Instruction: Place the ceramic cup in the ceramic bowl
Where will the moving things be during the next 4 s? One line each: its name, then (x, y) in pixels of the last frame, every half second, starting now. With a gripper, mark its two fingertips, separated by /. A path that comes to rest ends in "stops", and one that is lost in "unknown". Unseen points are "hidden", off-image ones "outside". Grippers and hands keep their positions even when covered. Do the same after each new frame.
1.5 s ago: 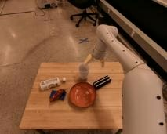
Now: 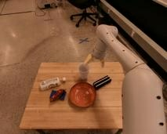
translucent white cup: (84, 71) (84, 71) (84, 71) (84, 71) (84, 71) (82, 72) (79, 70) (78, 72) (78, 81)
robot's right gripper: (100, 68)/(84, 67) (100, 67)/(84, 67) (97, 66)/(82, 66) (95, 66)/(81, 68) (96, 69)/(82, 70) (89, 72)/(84, 72) (84, 69)/(83, 69) (83, 71)/(82, 71) (84, 78)/(83, 79)

